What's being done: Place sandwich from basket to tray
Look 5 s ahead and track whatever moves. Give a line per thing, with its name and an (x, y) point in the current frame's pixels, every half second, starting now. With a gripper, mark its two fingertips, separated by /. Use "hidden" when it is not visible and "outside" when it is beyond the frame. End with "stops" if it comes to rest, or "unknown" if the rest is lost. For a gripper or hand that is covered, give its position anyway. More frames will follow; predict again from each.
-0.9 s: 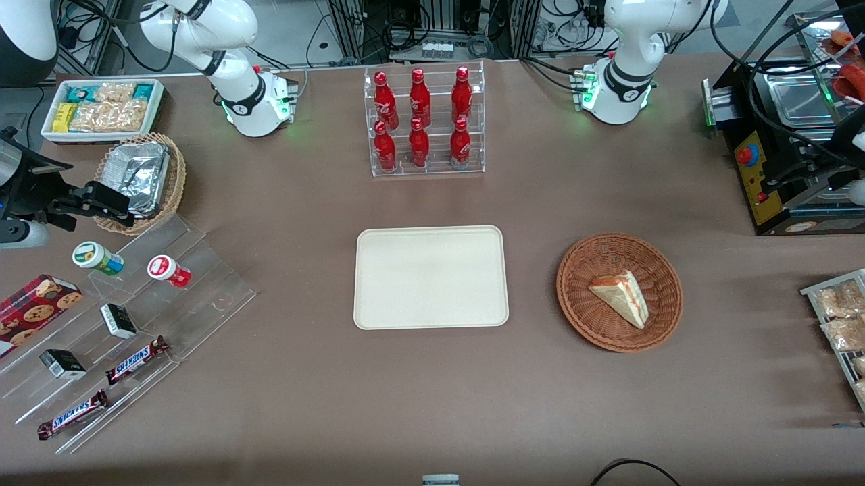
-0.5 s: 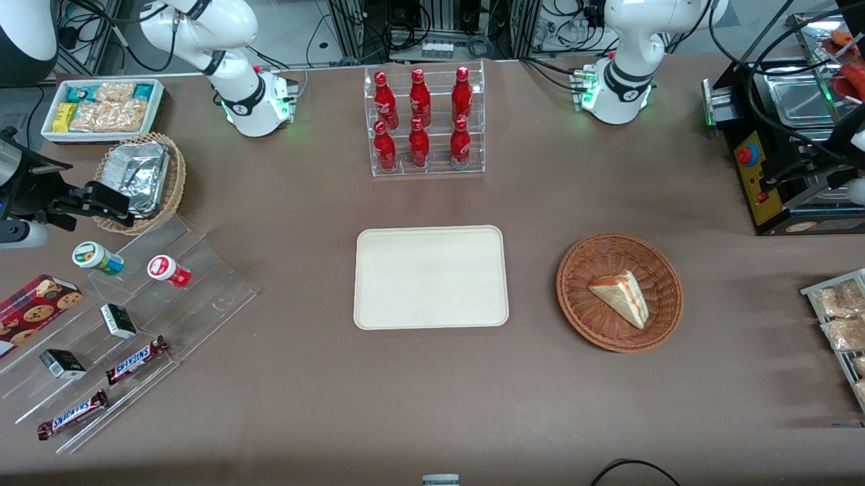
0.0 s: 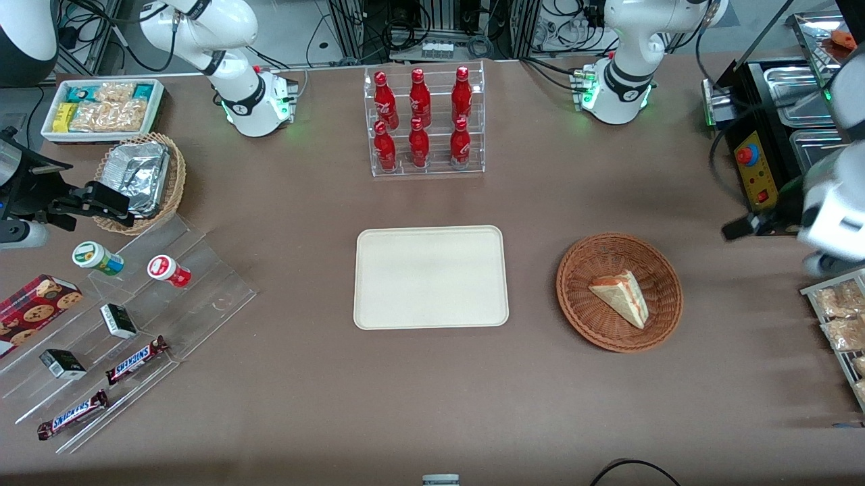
triangular sandwich: (622, 297) (622, 297) (622, 297) (622, 297) (622, 297) (623, 302) (631, 281) (565, 283) (498, 284) (465, 294) (453, 296)
gripper: (726, 237)/(774, 219) (670, 291)/(696, 258) (634, 304)/(654, 272) (624, 302)/(642, 271) (618, 300)/(636, 271) (621, 296)/(627, 286) (630, 269)/(635, 263) (560, 244)/(566, 241) (489, 259)/(496, 258) (459, 280)/(465, 279) (450, 279)/(455, 279)

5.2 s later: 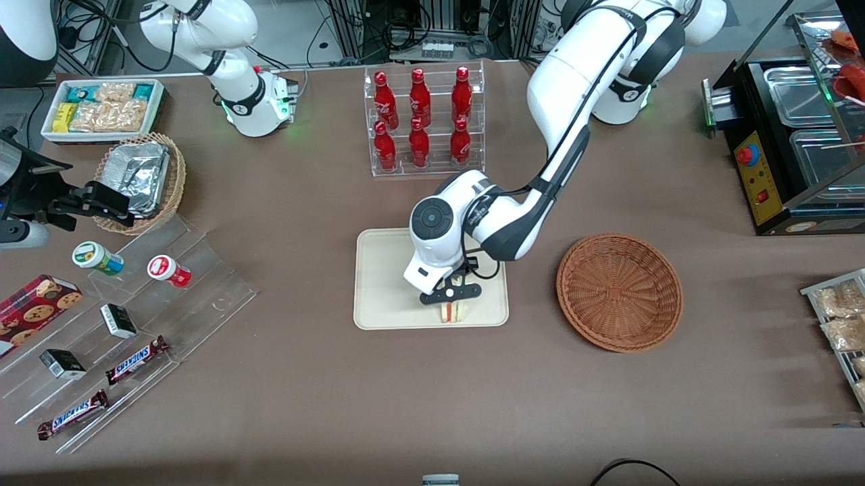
gripper: (449, 279)/(454, 278) (443, 274)/(451, 272) (440, 272)/(474, 264) (508, 247)/(553, 227) (611, 217)/(665, 198) (695, 196)/(755, 182) (764, 191)/(826, 182) (779, 187)/(840, 179) (777, 186)/(839, 180) (771, 184)/(830, 183) (765, 158)/(827, 156)

